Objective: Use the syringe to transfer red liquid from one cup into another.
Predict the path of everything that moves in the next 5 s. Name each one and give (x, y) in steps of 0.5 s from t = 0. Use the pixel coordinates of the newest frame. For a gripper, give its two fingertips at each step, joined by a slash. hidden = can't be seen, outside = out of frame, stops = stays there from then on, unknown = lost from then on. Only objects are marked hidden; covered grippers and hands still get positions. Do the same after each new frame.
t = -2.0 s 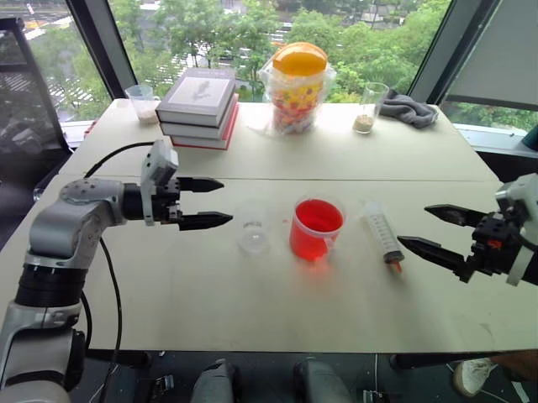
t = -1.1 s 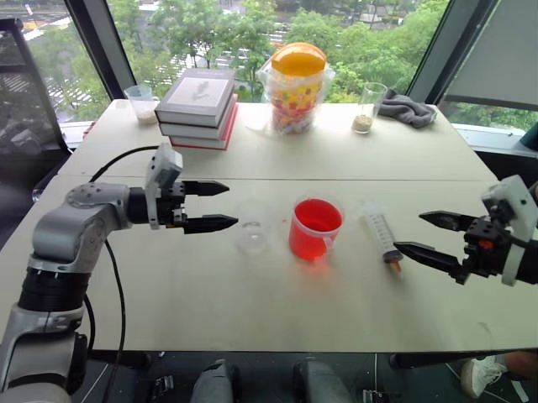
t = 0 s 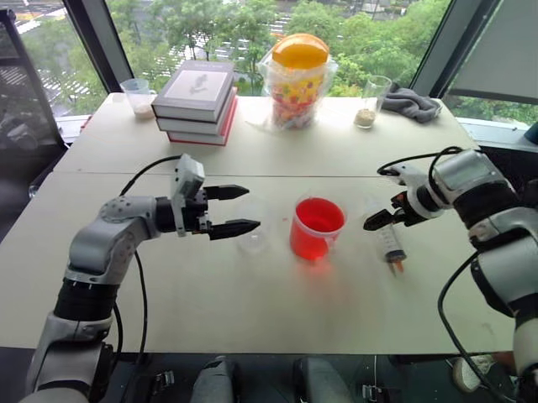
clear syringe with orange tip: (385, 232) (386, 218) (393, 164) (343, 130) (330, 155) (322, 170) (321, 173) (324, 170) (326, 169) (327, 168) (314, 169)
left gripper: (250, 191)/(261, 223) (247, 187)/(260, 219) (249, 174)/(261, 206) (253, 160)/(263, 192) (288, 129)/(301, 160) (321, 108)/(334, 135) (336, 123)/(340, 132) (346, 121)/(347, 126) (348, 115)/(351, 120) (349, 111)/(351, 117) (335, 105)/(343, 131)
right gripper: (364, 228)/(367, 221) (368, 216)/(374, 207) (376, 162)/(385, 157) (324, 128)/(349, 123) (312, 153)/(337, 146) (304, 170)/(329, 161) (301, 174)/(327, 165) (306, 172)/(331, 163) (307, 173)/(333, 165) (308, 175)/(333, 167) (296, 177)/(320, 166)

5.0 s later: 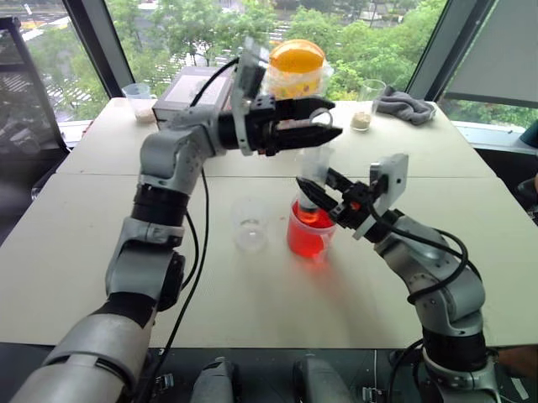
clear syringe with orange tip: (314, 169) (324, 145) (263, 138) (248, 161) (248, 170) (247, 175) (247, 179) (286, 160) (334, 136) (382, 113) (387, 190)
left gripper: (335, 105)/(343, 131) (270, 88)/(280, 116) (225, 71)/(236, 98) (239, 73)/(252, 99) (253, 95)/(263, 115) (256, 113)/(262, 126) (260, 131)/(261, 137) (252, 136)/(257, 147) (242, 142)/(250, 161) (232, 148)/(243, 174) (245, 159)/(255, 188)
right gripper: (296, 177)/(320, 166) (303, 156)/(330, 144) (244, 151)/(270, 139) (232, 170)/(255, 158) (232, 177)/(254, 165) (232, 180)/(253, 167) (231, 182)/(253, 170) (270, 161)/(288, 151) (318, 135)/(332, 127) (367, 109)/(377, 104) (368, 181)/(373, 176)

